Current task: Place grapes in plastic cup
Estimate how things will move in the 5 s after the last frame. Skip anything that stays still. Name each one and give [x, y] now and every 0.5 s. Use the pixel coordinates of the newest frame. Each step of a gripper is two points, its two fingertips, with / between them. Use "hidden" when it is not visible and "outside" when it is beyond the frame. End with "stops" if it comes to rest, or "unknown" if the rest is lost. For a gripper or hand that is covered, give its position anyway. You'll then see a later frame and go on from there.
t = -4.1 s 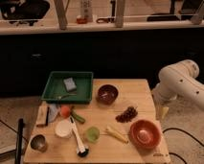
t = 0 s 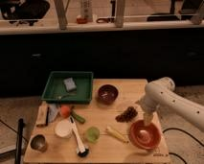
bunch of dark red grapes: [127, 115] [127, 115] [127, 115] [127, 115] [127, 115] [127, 115] [127, 115] [127, 115] [127, 114] [126, 111] [124, 108]
robot's right gripper: [145, 126]/[135, 106] [144, 126]/[134, 107] [143, 125]/[131, 107] [140, 123]/[127, 105] [137, 120]/[123, 104] [134, 119]/[119, 103] [133, 119]/[118, 105] [132, 121]/[117, 107] [129, 121]/[119, 111] [126, 117]/[124, 115] [124, 114]/[123, 114]

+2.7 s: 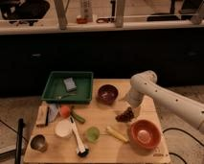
bunch of dark red grapes: [127, 115] [127, 115] [127, 115] [126, 113] [125, 110] [124, 107] [123, 105] [121, 105] [120, 107] [119, 110] [118, 112]
robot's right gripper: [134, 119]/[119, 104] [133, 120]/[118, 106] [132, 122]/[118, 109] [127, 120]/[121, 113] [125, 116]/[124, 115] [124, 111]/[123, 111] [122, 106]/[121, 105] [122, 105]/[121, 104] [120, 105]/[119, 104] [117, 107]/[115, 106] [111, 111]/[110, 110]

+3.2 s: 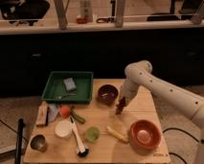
bunch of dark red grapes: [122, 103] [121, 106] [120, 108] [118, 111] [117, 113] [116, 115] [114, 118] [113, 120] [112, 123] [111, 125] [112, 125]
robot's right gripper: [122, 105]/[120, 104] [121, 105]/[120, 104] [119, 105]/[117, 105] [114, 108]/[113, 108] [109, 113]/[108, 112] [108, 117]/[107, 116] [108, 120]/[107, 119] [109, 123]/[108, 122] [110, 125]/[107, 123] [111, 126]/[107, 124] [113, 127]/[107, 124]

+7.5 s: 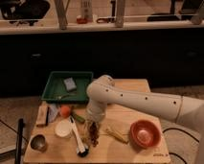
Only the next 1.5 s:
robot's right gripper: [91, 133]/[90, 133] [90, 133]/[89, 133] [91, 134]/[89, 134] [96, 135]/[84, 134]

